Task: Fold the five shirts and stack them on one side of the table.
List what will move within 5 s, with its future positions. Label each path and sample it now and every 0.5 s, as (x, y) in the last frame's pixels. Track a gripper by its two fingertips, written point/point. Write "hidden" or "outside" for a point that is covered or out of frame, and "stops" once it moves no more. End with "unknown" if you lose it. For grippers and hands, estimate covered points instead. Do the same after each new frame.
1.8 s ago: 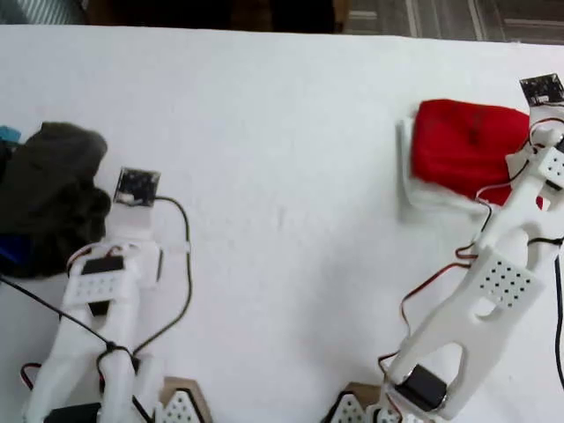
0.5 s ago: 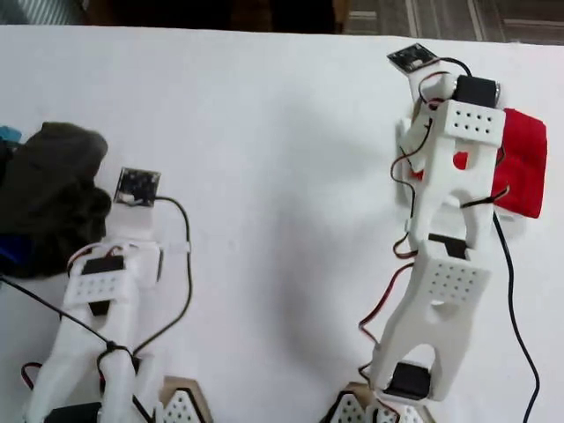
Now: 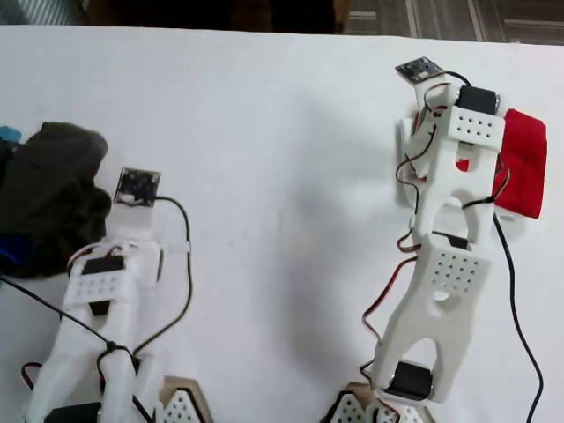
right gripper: (421, 165)/(441, 153) (421, 165)/(439, 154) (423, 171)/(436, 162) (427, 167)/(437, 160) (441, 153)/(449, 149) (440, 157)/(449, 152) (438, 166)/(447, 161) (437, 165)/(448, 160) (431, 139)/(448, 133) (415, 153)/(430, 146) (394, 168)/(408, 161)

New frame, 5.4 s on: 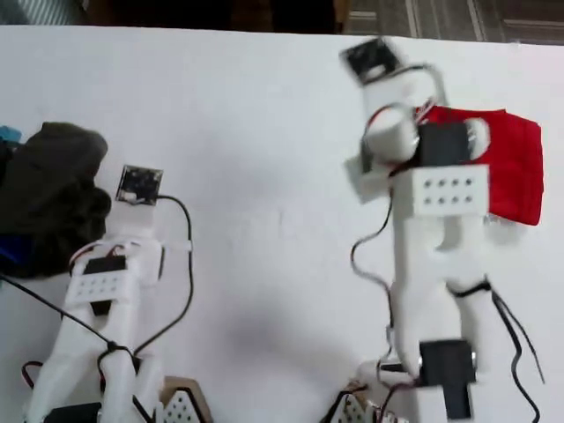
dark grey printed shirt: (51, 198) (51, 198) (51, 198) (51, 198) (51, 198) (51, 197) (51, 197) (70, 195) (109, 191) (148, 188) (160, 193)
royal blue shirt: (11, 247) (11, 247) (11, 247) hidden hidden hidden (11, 247) (11, 240) (18, 228) (34, 224) (37, 222)
left gripper: (133, 259)/(140, 260) (133, 259)/(140, 260) (133, 259)/(140, 260) (60, 224)/(79, 222) (30, 204)/(51, 202) (29, 193)/(44, 192) (28, 183)/(37, 183) (124, 150)/(132, 152) (212, 145)/(220, 150) (248, 145)/(263, 153) (90, 154)/(116, 154)
right gripper: (363, 183)/(375, 178) (342, 257)/(352, 253) (344, 276)/(352, 272) (342, 276)/(351, 272) (340, 275)/(349, 271) (338, 273)/(347, 270) stops

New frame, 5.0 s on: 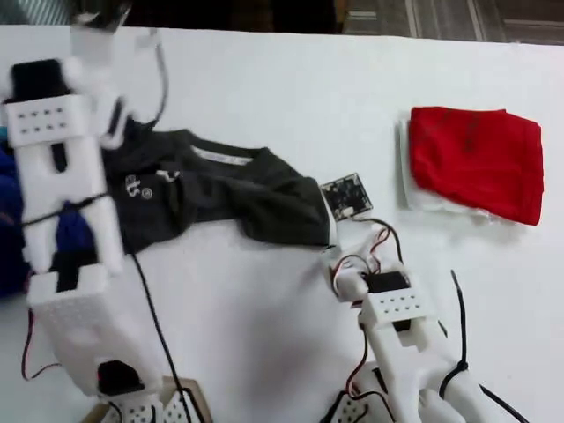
royal blue shirt: (37, 222) (37, 221) (16, 233) stops
left gripper: (90, 154)/(116, 154) (31, 212)/(57, 217) outside outside (53, 182)/(77, 187) (56, 193)/(81, 200) (62, 211)/(87, 223) (68, 229)/(93, 246) (71, 232)/(90, 244) (73, 227)/(85, 232) (77, 227)/(94, 238)

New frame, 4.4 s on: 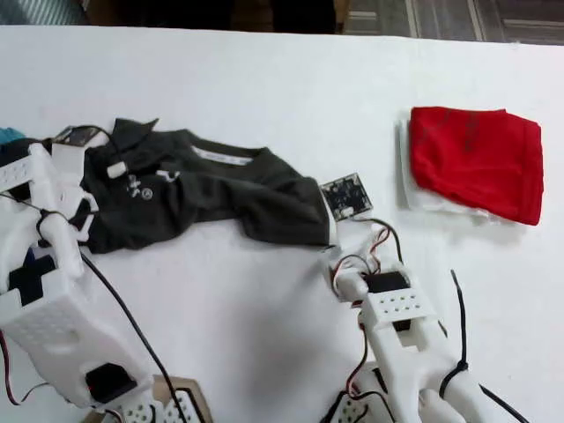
left gripper: (72, 226)/(83, 231) (76, 227)/(92, 237) (80, 227)/(102, 243) (84, 228)/(102, 241) (88, 229)/(96, 233) (71, 215)/(79, 218) (54, 201)/(62, 203) (48, 195)/(55, 197) stops
right gripper: (336, 271)/(345, 267) (336, 271)/(345, 267) (336, 271)/(345, 267) (336, 271)/(345, 267) (336, 271)/(345, 267) (319, 256)/(333, 249) (302, 241)/(322, 231) (294, 234)/(316, 223) (292, 232)/(314, 220) (288, 234)/(309, 222) (286, 234)/(302, 225)

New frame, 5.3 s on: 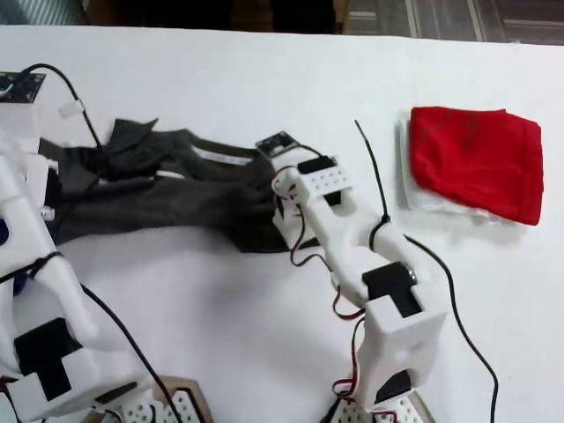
dark grey printed shirt: (159, 189) (159, 189) (148, 191) (161, 196) (172, 201) (179, 205) (184, 205) (184, 205) (184, 205) (184, 205) (190, 198)
turquoise shirt: hidden hidden (10, 143) (10, 150) (11, 156) (12, 160) (12, 162) stops
left gripper: (48, 194)/(55, 196) (48, 197)/(55, 199) (62, 236)/(72, 240) (77, 244)/(96, 252) (88, 253)/(112, 266) (93, 259)/(119, 275) (110, 262)/(136, 281) (140, 275)/(164, 295) (145, 287)/(169, 306) (147, 300)/(164, 313) (148, 285)/(155, 290)
right gripper: (289, 230)/(297, 226) (294, 225)/(302, 220) (318, 169)/(324, 165) (346, 165)/(352, 161) (367, 163)/(372, 158) (376, 162)/(381, 158) (382, 162)/(387, 158) (382, 162)/(388, 158) (382, 162)/(388, 158) (382, 162)/(388, 158) (387, 153)/(392, 149)

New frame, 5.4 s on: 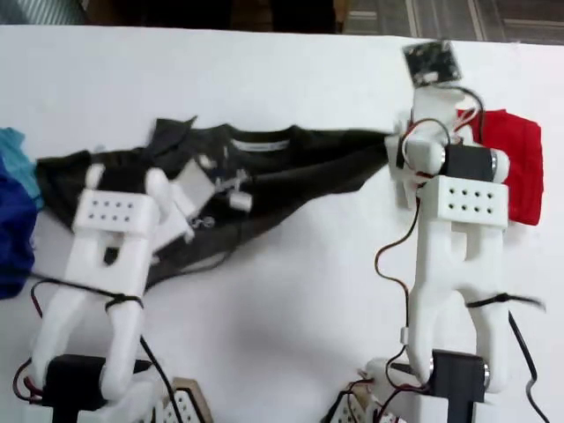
dark grey printed shirt: (197, 188) (261, 164) (302, 160) (307, 185) (313, 210) (306, 239) (300, 269) (289, 238) (278, 206) (270, 193) (267, 201)
left gripper: (146, 258)/(153, 263) (122, 205)/(129, 210) (95, 164)/(103, 168) (65, 141)/(75, 144) (35, 119)/(48, 120) (18, 163)/(31, 163) (2, 207)/(14, 206) (53, 167)/(63, 167) (103, 126)/(112, 128) (139, 116)/(146, 118) (145, 137)/(153, 139)
right gripper: (392, 141)/(398, 137) (442, 80)/(452, 78) (484, 49)/(497, 48) (516, 62)/(530, 61) (548, 75)/(562, 75) (550, 126)/(562, 127) (552, 176)/(562, 180) (486, 131)/(496, 132) (419, 85)/(428, 85) (371, 77)/(379, 75) (358, 105)/(366, 103)

